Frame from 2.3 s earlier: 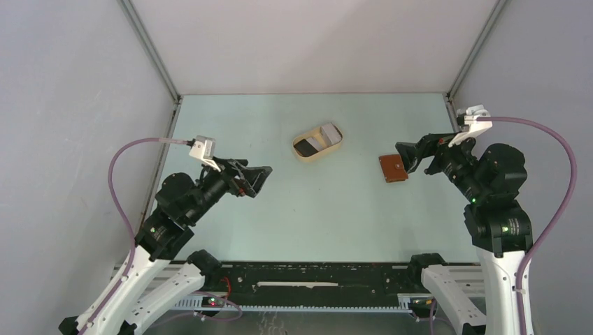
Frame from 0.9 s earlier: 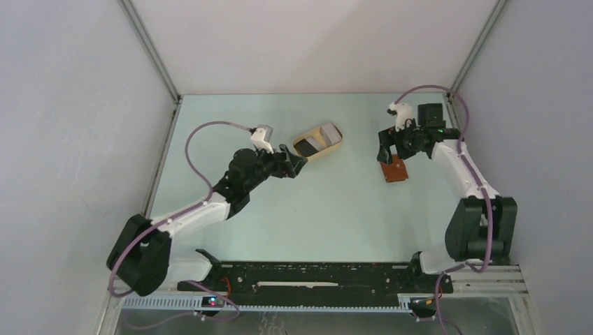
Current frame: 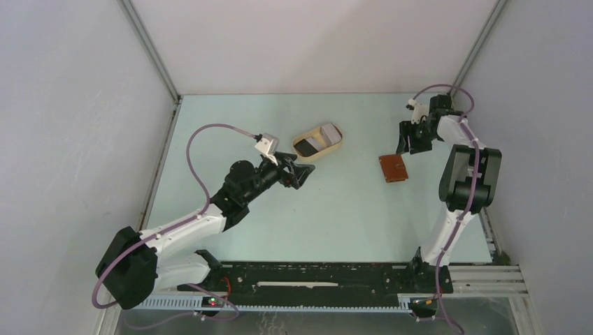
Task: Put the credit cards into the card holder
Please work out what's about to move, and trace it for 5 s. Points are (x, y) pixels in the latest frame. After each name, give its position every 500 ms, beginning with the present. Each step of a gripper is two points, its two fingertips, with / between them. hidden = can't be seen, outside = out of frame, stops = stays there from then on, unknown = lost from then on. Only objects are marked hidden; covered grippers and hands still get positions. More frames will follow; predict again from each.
brown leather card holder: (393, 168) (382, 179) (371, 189) (351, 210) (347, 216) (347, 217) stops
robot's left gripper: (297, 156)/(313, 166) (299, 158)/(315, 168) (299, 158)/(315, 168) (306, 175)/(320, 184) (314, 202)/(325, 205) (317, 202)/(325, 204) (319, 200)/(326, 202) (321, 205)/(325, 206) (322, 206)/(327, 207) (326, 213)/(328, 214) (337, 211)/(337, 211)
robot's right gripper: (397, 153)/(409, 153) (392, 158)/(402, 159) (379, 172)/(383, 172) (345, 200)/(353, 197) (357, 216)/(354, 196) (352, 216)/(346, 205) (351, 215)/(348, 210) (349, 214)/(348, 212) (345, 213)/(345, 213) (347, 221)/(343, 211) (346, 220)/(344, 216)

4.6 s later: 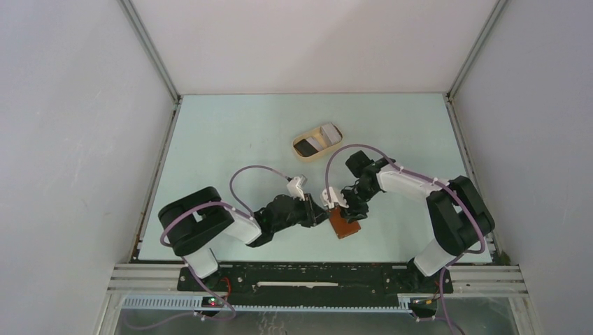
robot's left gripper: (328, 214)/(330, 214) (338, 211)/(338, 211) (336, 210)/(336, 210) (337, 209)/(337, 209) (337, 206)/(338, 206) (330, 202)/(332, 202) (316, 189)/(321, 193) (293, 180)/(310, 193) (307, 205)/(322, 211) (315, 216)/(329, 220) (323, 216)/(336, 219)
robot's right gripper: (347, 222)/(343, 213) (345, 219)/(344, 217) (345, 219)/(345, 218) (355, 217)/(355, 217) (365, 219)/(364, 216) (373, 227)/(368, 217) (374, 222)/(370, 210) (358, 209)/(357, 192) (356, 206)/(365, 201) (353, 206)/(359, 205) (349, 205)/(352, 205)

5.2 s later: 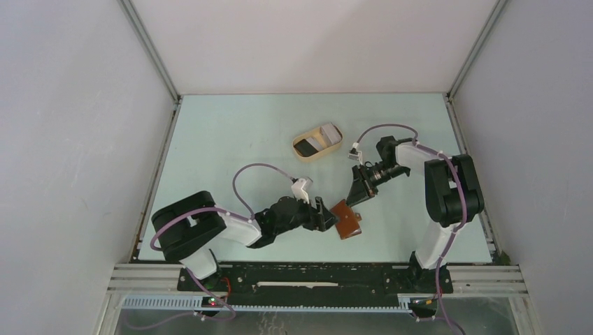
robot's left gripper: (325, 214)/(339, 218) (328, 210)/(343, 215) (326, 215)/(339, 218) (325, 215)/(329, 216) (321, 218)/(321, 218) (317, 214)/(317, 214) (314, 216)/(314, 216) (315, 217)/(315, 217) (316, 217)/(316, 217) stops
robot's right gripper: (346, 205)/(348, 205) (337, 209)/(338, 209) (333, 213)/(333, 213) (335, 215)/(335, 215) (341, 213)/(342, 213) (350, 217)/(351, 215) (359, 235)/(357, 229) (359, 233)/(356, 226) (357, 234)/(354, 227) (356, 236)/(352, 226) (349, 236)/(344, 222)

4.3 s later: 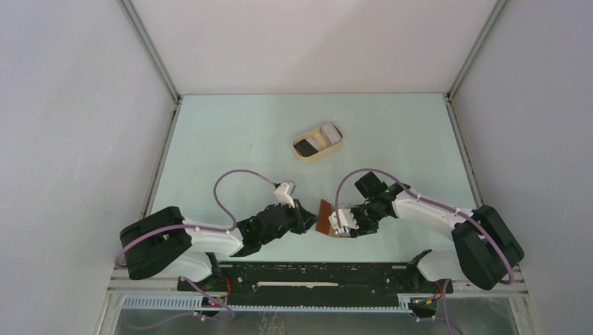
robot's left gripper: (318, 217)/(318, 217) (320, 217)/(320, 217) (321, 219)/(321, 219) (319, 221)/(320, 222) (306, 224)/(309, 225) (317, 223)/(317, 223) (332, 227)/(332, 227) (325, 224)/(325, 224) stops
robot's right gripper: (356, 235)/(352, 226) (351, 236)/(346, 223) (343, 232)/(340, 218) (330, 226)/(331, 215) (325, 231)/(327, 223) (325, 224)/(327, 221) (328, 221)/(328, 221) (334, 214)/(334, 214) (349, 213)/(351, 210) (350, 216)/(354, 211) (348, 218)/(351, 214)

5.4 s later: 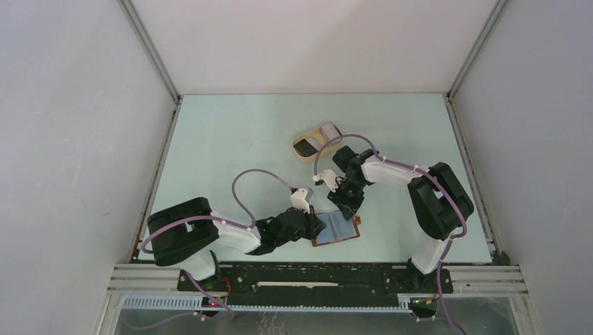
robot's right gripper: (347, 219)/(349, 215) (345, 217)/(347, 212) (345, 219)/(348, 215) (344, 219)/(345, 218) (340, 219)/(342, 216) (351, 226)/(349, 212) (356, 238)/(350, 226) (355, 237)/(350, 229) (352, 238)/(348, 230) (343, 239)/(340, 230) (333, 237)/(331, 228)

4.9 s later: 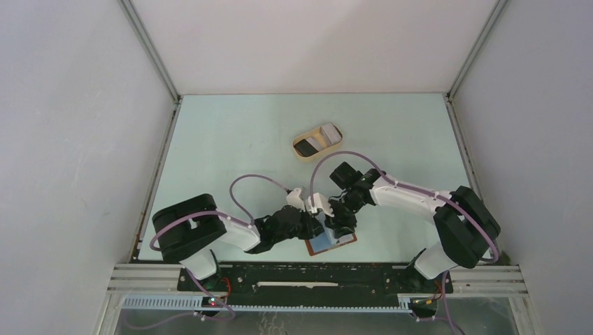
robot's left gripper: (324, 227)/(325, 227) (316, 226)/(318, 225) (303, 225)/(306, 225) (300, 222)/(302, 222) (308, 224)/(309, 225) (309, 224)/(309, 224) (297, 178)/(304, 181) (272, 134)/(295, 140) stops
robot's right gripper: (335, 237)/(332, 228) (327, 240)/(326, 232) (320, 241)/(320, 234) (315, 239)/(315, 233) (318, 234)/(318, 232) (325, 216)/(326, 216) (345, 181)/(351, 162) (332, 140)/(346, 127) (322, 129)/(339, 116) (323, 135)/(339, 122) (326, 137)/(341, 124)

